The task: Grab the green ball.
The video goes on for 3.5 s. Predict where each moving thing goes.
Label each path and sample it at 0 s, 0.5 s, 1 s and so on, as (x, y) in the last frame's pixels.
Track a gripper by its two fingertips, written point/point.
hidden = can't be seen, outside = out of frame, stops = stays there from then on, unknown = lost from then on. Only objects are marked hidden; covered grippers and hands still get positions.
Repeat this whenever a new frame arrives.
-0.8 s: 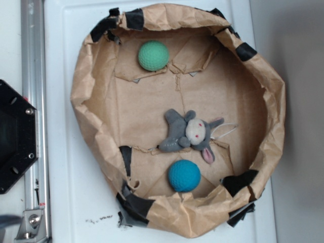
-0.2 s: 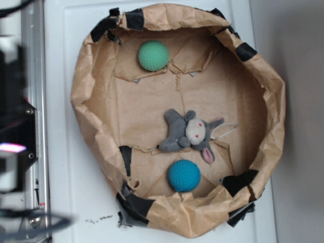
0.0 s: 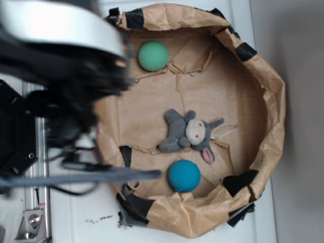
green dimpled ball: (153, 56) (153, 56) (153, 56) hidden hidden hidden hidden (181, 78)
black robot gripper: (76, 134)/(78, 81) (117, 129)/(120, 76) (142, 106)/(147, 54) (143, 80)/(154, 34) (144, 72)/(159, 38) (150, 74)/(166, 47) (160, 84)/(177, 54) (169, 94)/(188, 60)

